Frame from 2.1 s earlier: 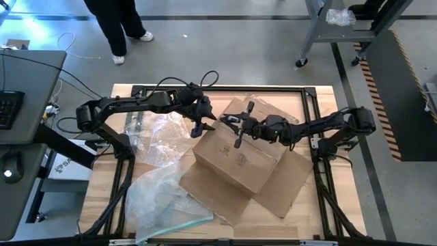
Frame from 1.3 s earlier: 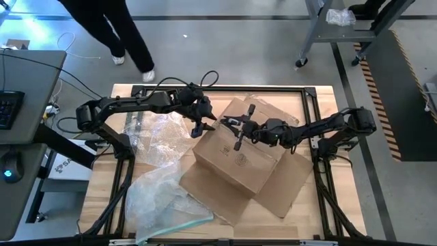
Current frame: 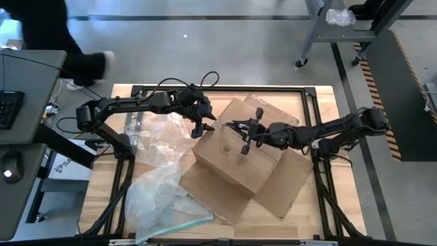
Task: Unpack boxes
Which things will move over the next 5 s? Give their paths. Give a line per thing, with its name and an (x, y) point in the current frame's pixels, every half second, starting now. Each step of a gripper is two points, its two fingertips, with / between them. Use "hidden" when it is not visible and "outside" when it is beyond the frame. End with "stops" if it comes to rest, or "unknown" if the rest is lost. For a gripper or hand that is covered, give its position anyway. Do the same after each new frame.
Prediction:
robot's left gripper: (214, 121)/(213, 130) (214, 121)/(213, 130) (216, 122)/(215, 130) (222, 123)/(220, 132) (223, 124)/(221, 133) (221, 125)/(219, 134) (221, 124)/(220, 133) (220, 122)/(219, 131) (226, 117)/(225, 127) (229, 126)/(226, 135) (228, 124)/(226, 133)
robot's right gripper: (230, 127)/(231, 124) (229, 123)/(230, 120) (226, 123)/(228, 119) (225, 123)/(227, 119) (226, 123)/(227, 120) (227, 126)/(228, 122) (230, 129)/(231, 126) (234, 137)/(235, 133) (232, 131)/(233, 128) stops

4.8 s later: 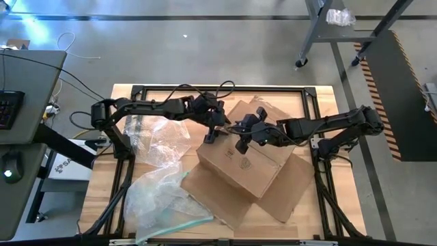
brown cardboard box: (247, 163) (246, 163) (245, 163) (245, 163) (245, 163) (245, 163) (245, 163) (242, 162) (236, 150) (233, 143) (233, 140)
silver utility knife: (231, 128) (231, 128) (231, 128) (232, 128) (232, 128) (234, 129) (243, 134) (253, 142) (260, 148) (262, 145) (272, 135)
clear bubble wrap: (159, 138) (159, 138) (159, 139) (158, 139) (158, 139) (158, 139) (157, 138) (155, 136) (154, 131) stops
translucent plastic bag: (160, 197) (159, 197) (159, 197) (158, 197) (158, 197) (158, 197) (158, 196) (157, 192) (158, 180) (159, 182) (159, 184)
robot's left gripper: (228, 125)/(226, 134) (228, 123)/(226, 133) (227, 122)/(225, 132) (227, 122)/(225, 132) (224, 122)/(223, 132) (225, 122)/(224, 131) (223, 118)/(223, 128) (220, 113)/(221, 122) (215, 102)/(217, 111) (220, 104)/(221, 114) (231, 118)/(232, 127)
robot's right gripper: (233, 129)/(235, 126) (229, 127)/(231, 125) (228, 127)/(230, 124) (230, 129)/(232, 126) (230, 130)/(232, 127) (230, 130)/(232, 127) (240, 137)/(242, 134) (250, 149)/(251, 146) (257, 158)/(258, 154) (257, 143)/(259, 139) (269, 133)/(271, 129)

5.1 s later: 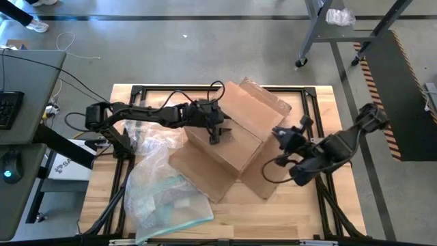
brown cardboard box: (233, 140) (233, 140) (231, 139) (236, 140) (239, 140) (237, 140) (234, 141) (238, 140) (242, 138) (242, 134) (241, 141)
silver utility knife: (275, 133) (257, 133) (252, 131) (261, 137) (268, 142) (268, 146) (266, 150) (264, 145) (262, 141) (264, 153) (246, 154)
clear bubble wrap: (154, 130) (154, 130) (154, 130) (152, 127) (152, 125) (151, 124) (150, 124) (151, 119) (151, 114) (153, 97) (146, 106)
translucent plastic bag: (159, 184) (159, 184) (159, 184) (158, 175) (158, 168) (157, 167) (156, 165) (156, 155) (157, 146) (158, 133) (156, 139)
robot's left gripper: (231, 118)/(231, 128) (230, 118)/(231, 128) (229, 119)/(230, 129) (226, 116)/(227, 125) (222, 110)/(225, 119) (221, 109)/(224, 117) (221, 106)/(224, 115) (229, 124)/(229, 134) (225, 120)/(227, 129) (223, 115)/(225, 124) (228, 132)/(227, 143)
robot's right gripper: (273, 131)/(275, 128) (258, 135)/(260, 132) (252, 132)/(253, 129) (261, 136)/(262, 133) (267, 144)/(267, 140) (274, 148)/(275, 144) (264, 151)/(264, 147) (259, 141)/(260, 138) (261, 144)/(262, 140) (264, 154)/(264, 150) (251, 153)/(250, 149)

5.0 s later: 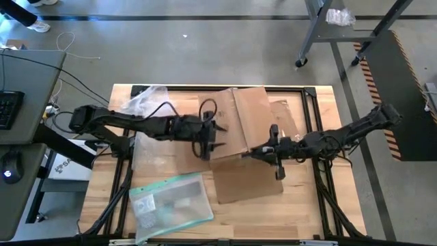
silver utility knife: (247, 154) (246, 142) (243, 143) (241, 142) (238, 139) (235, 136) (231, 132) (223, 133) (214, 137) (214, 138) (218, 138)
robot's left gripper: (227, 130)/(226, 141) (243, 135)/(244, 147) (242, 130)/(245, 144) (241, 133)/(243, 147) (243, 136)/(243, 138) (240, 135)/(241, 136) (226, 130)/(226, 131) (220, 136)/(220, 137) (219, 136)/(219, 139) (208, 134)/(208, 142) (223, 130)/(224, 141)
robot's right gripper: (251, 155)/(250, 151) (261, 139)/(260, 135) (257, 141)/(257, 137) (256, 139)/(255, 135) (255, 139)/(255, 134) (248, 141)/(248, 135) (243, 139)/(247, 126) (234, 148)/(235, 136) (226, 141)/(227, 137) (221, 142)/(221, 139) (221, 141)/(221, 138)

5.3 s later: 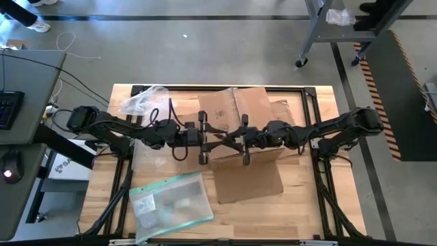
silver utility knife: (221, 138) (210, 140) (199, 143) (188, 145) (172, 161) (147, 175) stops
translucent plastic bag: (155, 139) (155, 139) (154, 140) (154, 141) (153, 142) (146, 147) stops
robot's left gripper: (228, 134)/(228, 141) (210, 129)/(210, 129) (179, 140)/(179, 140) (190, 132)/(192, 135) (184, 152)/(185, 154) (172, 150)/(173, 151) (221, 138)/(221, 138) (233, 144)/(233, 144) (230, 147)/(230, 147) (228, 145)/(228, 145) (215, 131)/(215, 131)
robot's right gripper: (221, 142)/(221, 138) (225, 143)/(225, 134) (228, 145)/(227, 136) (228, 146)/(228, 137) (229, 147)/(229, 139) (238, 150)/(237, 141) (253, 158)/(253, 149) (252, 147)/(252, 139) (274, 112)/(283, 107) (304, 91)/(312, 86) (256, 149)/(257, 140)

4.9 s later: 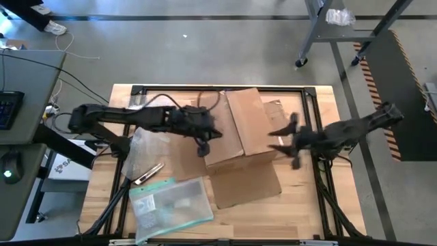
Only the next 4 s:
robot's left gripper: (223, 135)/(223, 135) (188, 127)/(188, 127) (204, 137)/(204, 137) (213, 140)/(213, 140) (223, 134)/(223, 134) (233, 131)/(233, 131) (232, 135)/(232, 135) (225, 141)/(225, 141) (219, 140)/(219, 140)
robot's right gripper: (267, 145)/(267, 135) (235, 137)/(237, 129) (245, 126)/(248, 118) (264, 109)/(269, 102) (287, 90)/(294, 83) (280, 140)/(278, 131) (264, 135)/(268, 128) (283, 113)/(290, 109) (296, 116)/(302, 111)

